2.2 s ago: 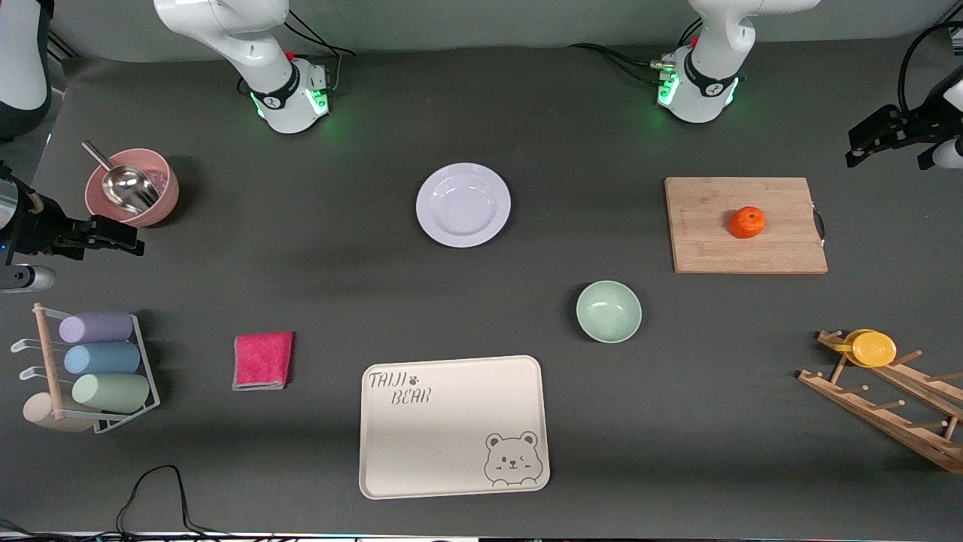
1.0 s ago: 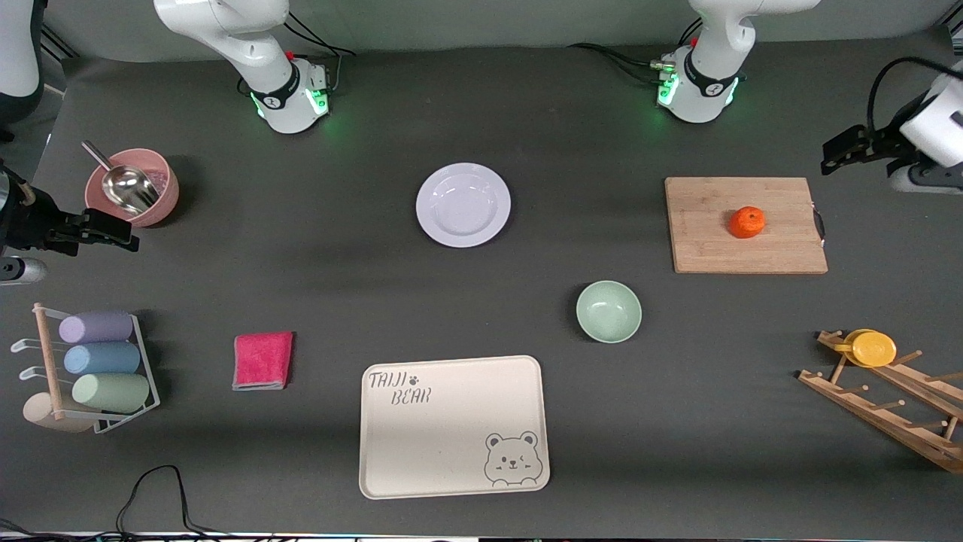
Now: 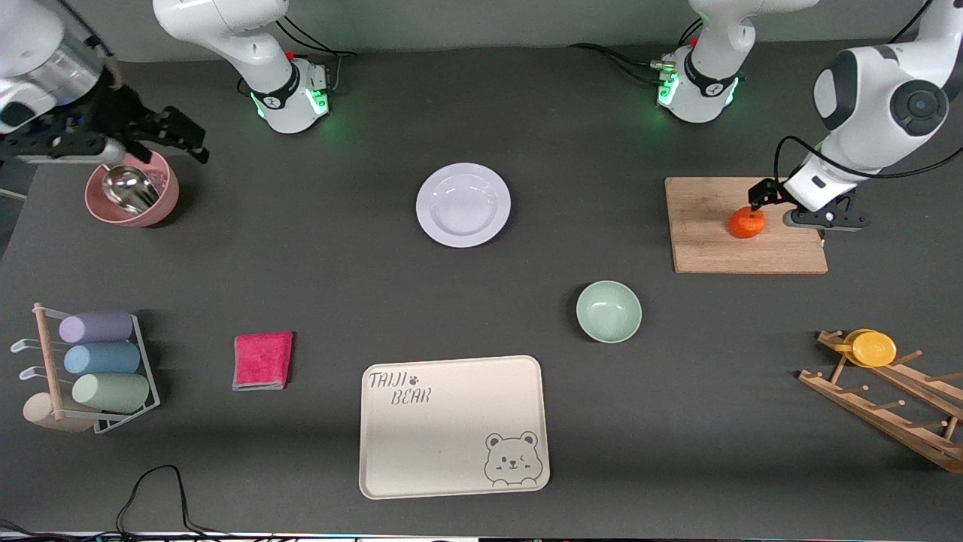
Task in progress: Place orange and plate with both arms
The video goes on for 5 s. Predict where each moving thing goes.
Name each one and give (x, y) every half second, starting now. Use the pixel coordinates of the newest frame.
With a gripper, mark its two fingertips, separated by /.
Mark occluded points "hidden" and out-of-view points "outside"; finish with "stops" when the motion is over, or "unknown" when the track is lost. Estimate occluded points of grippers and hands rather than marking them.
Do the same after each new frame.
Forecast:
orange: (746, 223) (746, 223) (747, 223) (751, 224) (752, 224) (768, 217) (759, 194) (667, 156) (544, 122) (481, 127) (468, 145)
robot's left gripper: (755, 207)/(800, 210) (739, 220)/(780, 222) (732, 223)/(771, 224) (738, 224)/(766, 225) (739, 224)/(767, 225) (760, 218)/(790, 218) (752, 193)/(786, 192) (650, 160)/(687, 153) (517, 121)/(551, 113) (458, 120)/(490, 115) (439, 174)/(466, 166)
robot's right gripper: (153, 159)/(206, 159) (219, 131)/(269, 129) (241, 130)/(289, 126) (285, 155)/(322, 141) (330, 171)/(355, 152) (349, 197)/(363, 176) (366, 214)/(375, 194) (370, 214)/(379, 198) (372, 213)/(380, 198) stops

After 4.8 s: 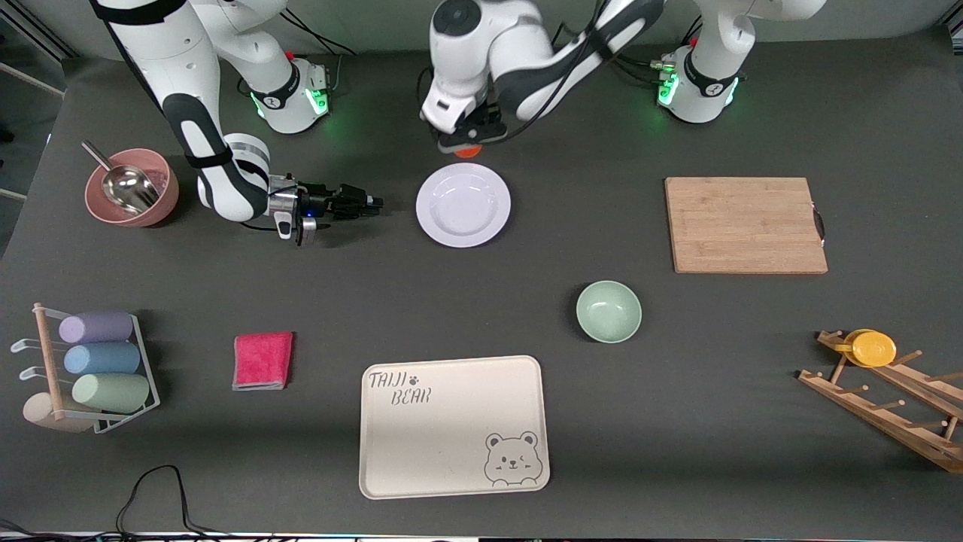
orange: (468, 145) hidden hidden hidden hidden (459, 209) stops
robot's left gripper: (449, 147)/(478, 140) (434, 188)/(461, 180) (442, 203)/(468, 195) (443, 207)/(473, 198) (437, 212)/(473, 201) (454, 227)/(493, 213) (542, 253)/(588, 234) (697, 279)/(747, 257) (822, 255)/(881, 244) (879, 199)/(945, 192) (846, 170)/(909, 170)
robot's right gripper: (379, 210)/(383, 203) (379, 210)/(382, 204) (377, 211)/(381, 205) (377, 211)/(381, 205) (378, 212)/(381, 206) (381, 215)/(385, 209) (400, 214)/(404, 207) (417, 213)/(420, 207) (420, 214)/(423, 208) stops

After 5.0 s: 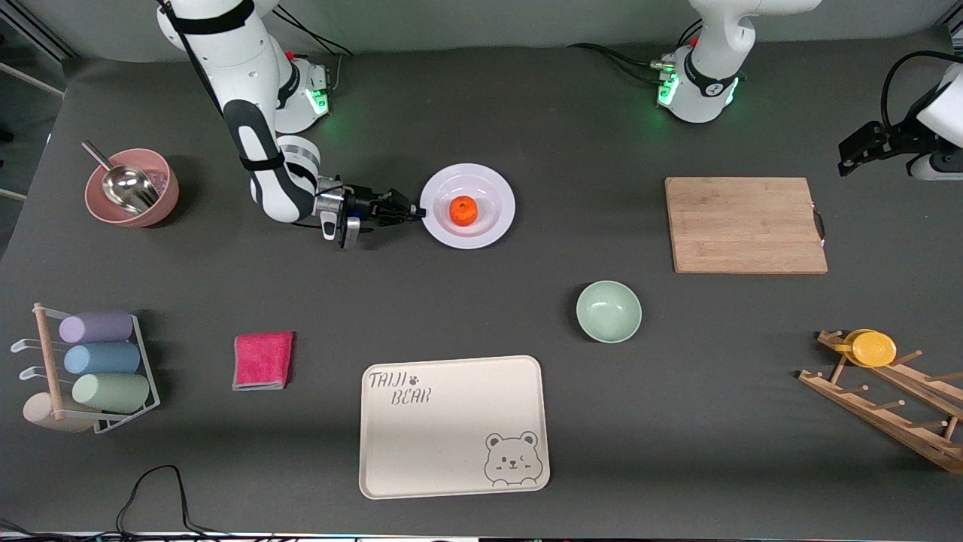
orange: (463, 211) (461, 221) (455, 235) (456, 297) (459, 377) (466, 414) stops
white plate: (468, 206) (466, 218) (461, 230) (462, 291) (466, 371) (473, 408) stops
robot's left gripper: (845, 171)/(908, 170) (835, 175)/(897, 175) (824, 179)/(886, 181) (819, 186)/(881, 187) (816, 189)/(877, 191) (814, 191)/(875, 193) (814, 192)/(875, 194) (812, 194)/(873, 197) (812, 196)/(873, 198) (816, 201)/(877, 203) (820, 201)/(880, 202)
robot's right gripper: (425, 215)/(425, 214) (423, 223)/(423, 222) (409, 224)/(409, 223) (412, 291)/(412, 291) (410, 377)/(410, 376) (419, 413)/(419, 413) (422, 411)/(422, 410) (422, 408)/(422, 407) (421, 407)/(422, 406) (419, 408)/(421, 403) (418, 401)/(421, 396)

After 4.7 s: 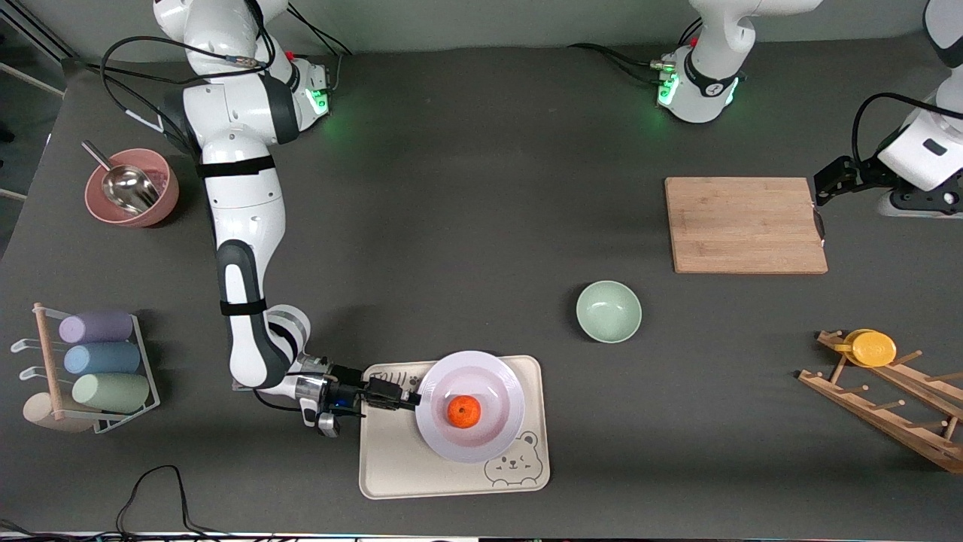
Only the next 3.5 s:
robot's right gripper: (419, 406)/(421, 401) (407, 400)/(412, 396) (384, 395)/(394, 390) (294, 393)/(322, 376) (163, 368)/(208, 352) (97, 280)/(150, 269) (97, 260)/(153, 252) (85, 256)/(143, 249)

